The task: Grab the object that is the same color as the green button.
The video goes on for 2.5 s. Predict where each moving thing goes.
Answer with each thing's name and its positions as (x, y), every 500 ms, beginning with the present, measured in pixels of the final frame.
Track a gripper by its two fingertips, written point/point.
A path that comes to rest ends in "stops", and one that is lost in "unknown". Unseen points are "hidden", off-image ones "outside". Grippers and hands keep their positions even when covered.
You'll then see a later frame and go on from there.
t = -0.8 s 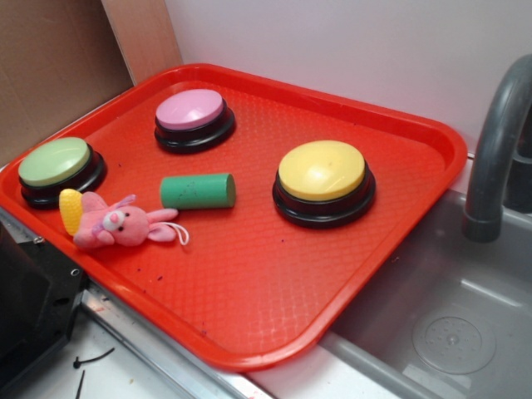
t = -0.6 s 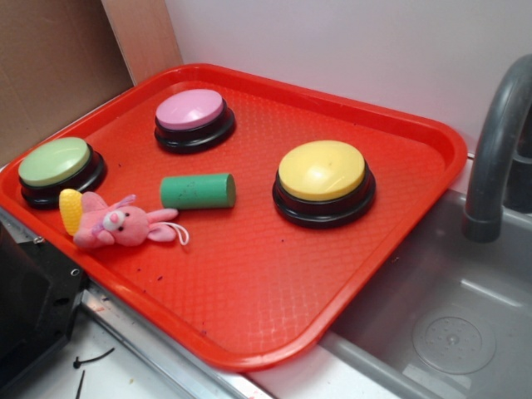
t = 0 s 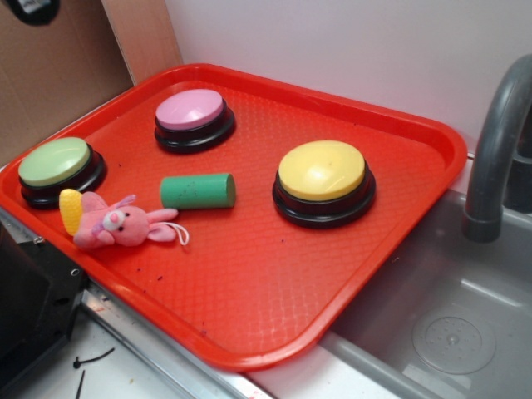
green cylinder block: (198, 191) (198, 191) (198, 191) (198, 190) (197, 181) (196, 173)
robot's right gripper: outside/(53, 10) (127, 30)/(124, 69) (185, 103)/(178, 145) (202, 158)/(192, 200) (207, 187)/(197, 225) (205, 183)/(200, 215)

